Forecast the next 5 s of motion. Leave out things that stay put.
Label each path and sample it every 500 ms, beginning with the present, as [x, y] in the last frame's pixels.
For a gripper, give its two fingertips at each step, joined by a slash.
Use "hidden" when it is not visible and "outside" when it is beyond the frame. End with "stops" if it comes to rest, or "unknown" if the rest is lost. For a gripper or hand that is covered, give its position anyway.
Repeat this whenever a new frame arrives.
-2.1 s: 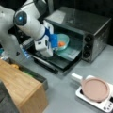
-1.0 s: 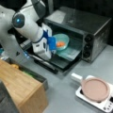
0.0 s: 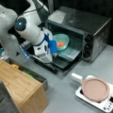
light green bowl: [60, 42] [60, 42] [60, 42] [59, 42] [58, 41] [58, 41] [58, 41] [56, 40] [56, 41] stops
orange food piece: [61, 44] [61, 44] [61, 44] hidden hidden hidden hidden [54, 41] stops
gripper: [54, 57]/[54, 46] [54, 57]/[54, 45] [55, 55]/[55, 44] [56, 51]/[56, 45] [57, 47]/[57, 47] [57, 47]/[57, 47] [56, 46]/[56, 45] [54, 45]/[54, 45] [53, 47]/[53, 46] stops

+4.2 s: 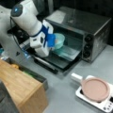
light green bowl: [56, 41] [56, 41] [56, 41] [56, 41] [56, 43] [57, 45] [58, 47] [57, 46] [56, 46] [56, 50] [56, 54]
orange food piece: [54, 41] [54, 41] [54, 41] [54, 42] [55, 43] [57, 45] [61, 48] [60, 47] [60, 47] [59, 52] [59, 56]
gripper: [53, 47]/[53, 46] [53, 47]/[53, 46] [53, 47]/[53, 46] [53, 47]/[53, 46] [53, 47]/[53, 46] [52, 49]/[52, 49] [50, 50]/[51, 50] [50, 49]/[50, 48] [49, 49]/[49, 48] [48, 50]/[48, 50] [47, 57]/[48, 57]

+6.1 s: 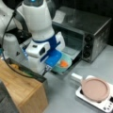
light green bowl: [61, 63] [65, 67] [70, 71] [74, 79] [76, 87] [78, 94] [80, 101] [81, 106] [79, 110] [79, 111] [79, 111]
orange food piece: [64, 64] [68, 68] [73, 73] [77, 81] [80, 90] hidden hidden hidden hidden hidden hidden
gripper: [52, 67]/[53, 66] [56, 72]/[57, 71] [61, 76]/[61, 76] [67, 83]/[67, 83] [68, 92]/[68, 91] [70, 102]/[71, 102] [74, 108]/[74, 107] outside outside outside outside

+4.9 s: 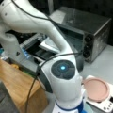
light green bowl: [79, 111] [78, 111] [76, 111] stops
gripper: outside outside outside outside/[81, 111] outside/[79, 104] [68, 109]/[77, 93] [70, 92]/[81, 78] [71, 73]/[82, 61] [65, 60]/[75, 49] [61, 54]/[71, 44] unknown

